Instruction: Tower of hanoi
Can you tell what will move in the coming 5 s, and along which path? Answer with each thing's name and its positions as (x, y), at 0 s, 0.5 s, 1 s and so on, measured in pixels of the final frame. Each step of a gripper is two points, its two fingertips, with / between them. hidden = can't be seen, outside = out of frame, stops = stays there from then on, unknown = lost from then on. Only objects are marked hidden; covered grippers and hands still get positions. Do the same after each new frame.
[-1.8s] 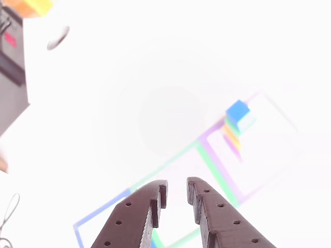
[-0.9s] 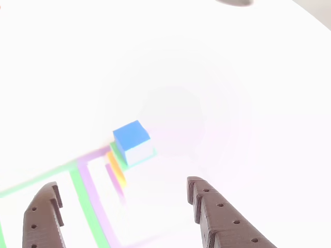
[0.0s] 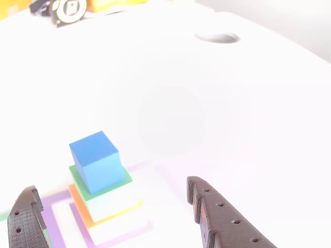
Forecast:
small blue cube: (97, 162) (115, 183) (128, 195) (131, 191) (149, 189) (161, 188) stops
green square block: (102, 186) (119, 209) (132, 223) (134, 221) (147, 223) (156, 227) (158, 240) (172, 226) (209, 192) (255, 176) (308, 174)
robot gripper: (33, 188)/(191, 179) (40, 186)/(191, 179) (50, 184)/(191, 179) (67, 181)/(191, 178) (105, 180)/(191, 178) (130, 179)/(191, 178) stops

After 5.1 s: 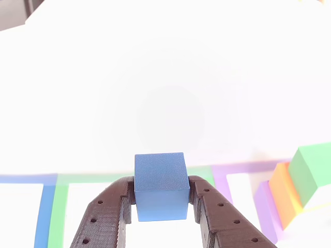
small blue cube: (161, 187) (161, 187) (159, 189) (156, 194) (155, 219) hidden hidden (49, 162) (19, 213) hidden hidden
green square block: (320, 174) (328, 135) hidden hidden (330, 138) (267, 212) (205, 162) (143, 113) (90, 134) (73, 176) (115, 195)
robot gripper: (131, 179)/(191, 178) (131, 179)/(191, 178) (127, 179)/(191, 178) (120, 178)/(190, 178) (84, 180)/(190, 178) (149, 180)/(191, 179) (131, 180)/(191, 179) (113, 179)/(191, 179) (68, 183)/(191, 179) (28, 189)/(191, 179) (26, 189)/(191, 179)

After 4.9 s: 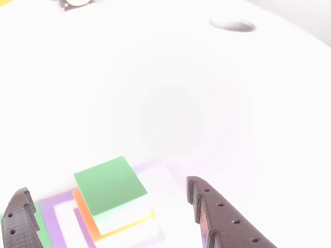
green square block: (113, 195) (121, 194) (129, 193) (138, 183) (143, 185) (152, 187) stops
robot gripper: (25, 190)/(191, 179) (29, 188)/(191, 179) (34, 187)/(191, 178) (52, 183)/(191, 178) (83, 180)/(192, 178) (109, 179)/(193, 178) stops

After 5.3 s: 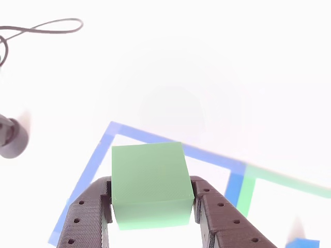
small blue cube: (302, 247) (318, 245) (330, 243) hidden hidden hidden (145, 145) (126, 165) (117, 205) (127, 216) (135, 210)
green square block: (152, 185) (152, 185) (151, 190) (144, 210) (137, 231) (121, 234) (67, 164) (30, 176) (0, 212) hidden hidden
robot gripper: (109, 179)/(193, 178) (109, 179)/(193, 178) (110, 179)/(193, 178) (114, 179)/(192, 178) (119, 179)/(191, 179) (128, 180)/(191, 179) (155, 181)/(191, 179) (108, 180)/(191, 178) (72, 181)/(191, 178) (69, 181)/(191, 178) (69, 181)/(191, 178)

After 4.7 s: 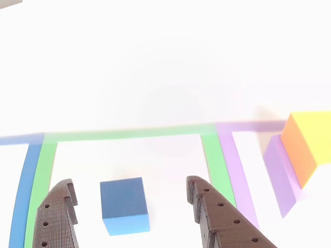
small blue cube: (125, 207) (142, 212) (143, 183) (154, 191) (164, 203) (163, 198) stops
green square block: hidden hidden hidden hidden hidden hidden hidden (78, 168) (121, 168) (157, 180) (169, 233)
robot gripper: (69, 181)/(191, 178) (69, 181)/(190, 178) (69, 181)/(190, 178) (97, 180)/(191, 178) (127, 178)/(192, 178) (131, 179)/(192, 178) stops

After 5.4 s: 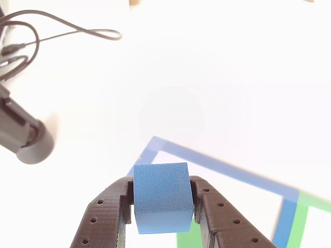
small blue cube: (163, 198) (163, 198) (163, 198) (162, 199) (161, 200) (160, 201) (136, 212) (100, 212) (41, 172) (6, 189) hidden
green square block: (203, 239) (195, 219) (182, 227) (174, 229) (168, 226) (162, 224) (139, 226) (106, 217) (47, 172) (11, 187) hidden
robot gripper: (131, 179)/(192, 178) (131, 179)/(192, 178) (131, 179)/(192, 178) (120, 179)/(192, 178) (106, 179)/(191, 178) (93, 179)/(190, 178) (121, 180)/(191, 179) (154, 181)/(191, 179) (153, 181)/(191, 179) (104, 181)/(191, 179) (34, 188)/(191, 179)

